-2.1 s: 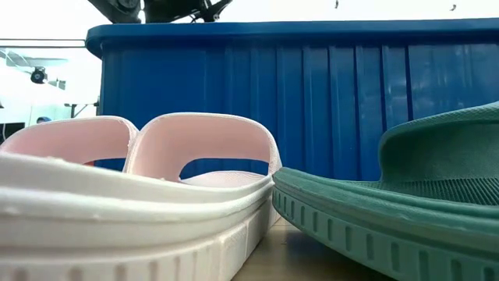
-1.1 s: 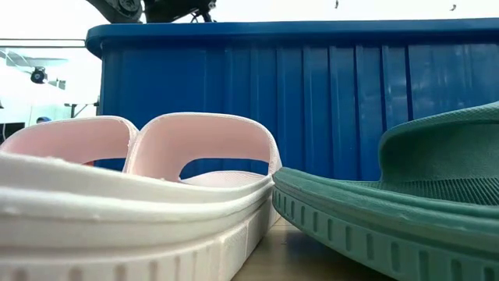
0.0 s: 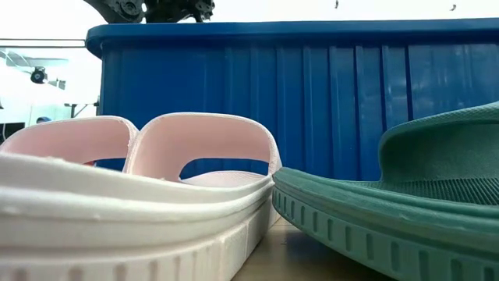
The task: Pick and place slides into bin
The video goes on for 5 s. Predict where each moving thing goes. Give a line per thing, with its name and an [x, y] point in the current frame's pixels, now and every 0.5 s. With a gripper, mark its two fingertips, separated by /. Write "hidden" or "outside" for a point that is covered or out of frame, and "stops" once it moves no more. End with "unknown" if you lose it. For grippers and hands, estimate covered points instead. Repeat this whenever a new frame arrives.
green slide sandal: hidden hidden [246, 2] [244, 1] [244, 1] [245, 0] [268, 0] [293, 2] [301, 11] hidden hidden
right gripper: outside outside outside outside outside outside outside outside outside [310, 60]/[324, 60] [306, 94]/[320, 94]

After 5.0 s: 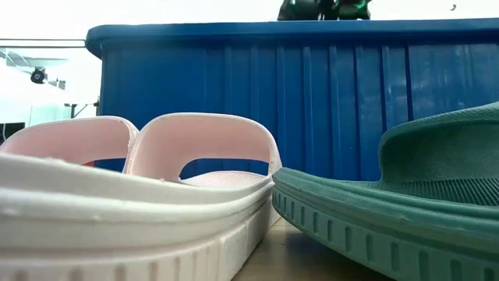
right gripper: [306, 94]/[320, 94] [308, 121]/[322, 121] [319, 136]/[337, 136] [324, 141]/[348, 141] [317, 140]/[349, 140] [306, 137]/[345, 137] [300, 129]/[339, 129] [306, 90]/[345, 90] outside outside outside

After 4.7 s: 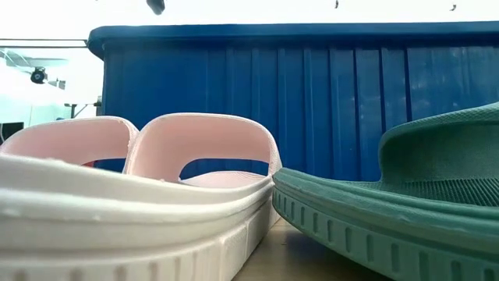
green slide sandal: [413, 199] [413, 199] [413, 199] [411, 200] [404, 202] hidden hidden hidden [263, 0] hidden [261, 3]

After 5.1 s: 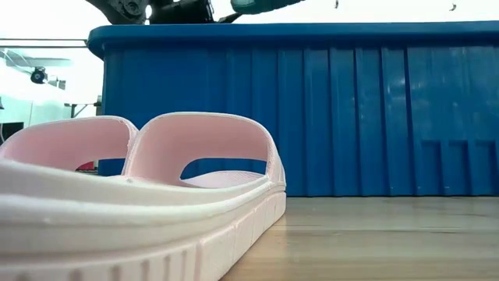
green slide sandal: [262, 4] [240, 1] [227, 2] [232, 4] [236, 7] [232, 7] [228, 7] [238, 5] [248, 2] [258, 0] [257, 8]

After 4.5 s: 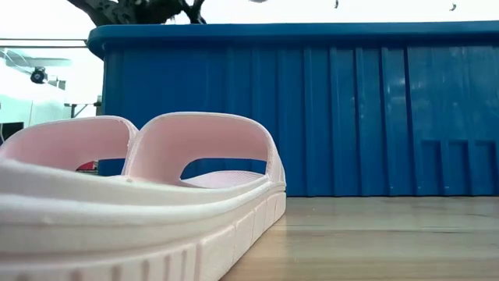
green slide sandal: [258, 0] [257, 8] [255, 16] [254, 20] hidden hidden hidden hidden hidden hidden hidden
right gripper: outside outside outside [281, 49]/[294, 52] [312, 80]/[326, 84] [332, 110]/[346, 111] [343, 130]/[359, 130] [347, 137]/[366, 137] [337, 127]/[369, 127] [330, 119]/[369, 119] [326, 104]/[365, 104]

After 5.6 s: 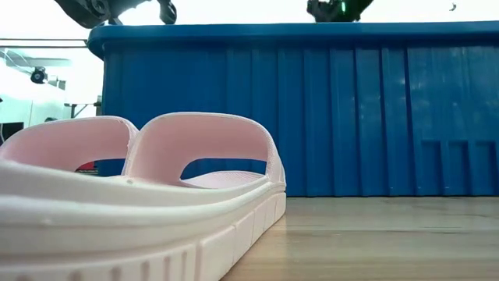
right gripper: [316, 62]/[355, 62] outside outside outside outside outside outside outside outside outside [323, 1]/[363, 4]

